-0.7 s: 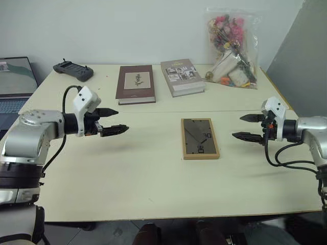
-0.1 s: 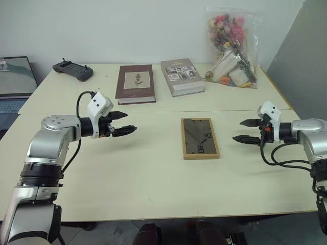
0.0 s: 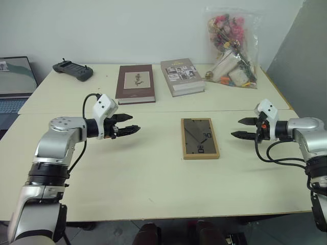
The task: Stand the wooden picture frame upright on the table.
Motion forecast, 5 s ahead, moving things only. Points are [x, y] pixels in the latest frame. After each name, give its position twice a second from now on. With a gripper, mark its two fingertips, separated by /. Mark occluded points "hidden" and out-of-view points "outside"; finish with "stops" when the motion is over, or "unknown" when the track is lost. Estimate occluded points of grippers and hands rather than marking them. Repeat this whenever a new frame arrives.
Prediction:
wooden picture frame: [200, 139] [189, 142] [179, 144] [163, 155] [160, 159] [162, 158] [157, 157] [160, 153] [165, 138] [166, 117] [166, 116]
left gripper: [133, 117]/[141, 128] [147, 128]/[152, 135] [162, 139]/[164, 142] [141, 152]/[143, 154] [129, 163]/[131, 164] [142, 172]/[146, 169] [154, 169]/[158, 165] [159, 169]/[163, 165] [161, 158]/[165, 155] [161, 141]/[164, 138] [162, 141]/[165, 138]
right gripper: [238, 121]/[231, 134] [217, 131]/[212, 138] [195, 140]/[194, 142] [183, 146]/[182, 148] [187, 148]/[185, 150] [188, 151]/[187, 153] [176, 152]/[175, 154] [181, 150]/[180, 151] [188, 129]/[186, 133] [180, 99]/[176, 110] [172, 101]/[168, 116]

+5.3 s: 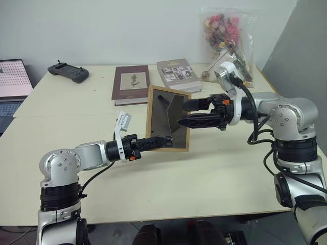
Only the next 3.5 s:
wooden picture frame: [168, 119] [156, 123] [165, 126] [168, 131] [171, 131] [174, 94] [170, 115] [173, 114]
left gripper: [165, 143]/[168, 141] [152, 144]/[155, 141] [158, 143]/[161, 141] [162, 150]/[166, 147] [152, 143]/[161, 131] [135, 130]/[153, 136] [135, 134]/[154, 144] [135, 134]/[153, 145]
right gripper: [180, 106]/[177, 121] [224, 108]/[217, 128] [191, 101]/[189, 121] [176, 108]/[180, 122] [181, 112]/[183, 121] [179, 112]/[173, 116] [174, 131]/[170, 136] [174, 133]/[172, 141]

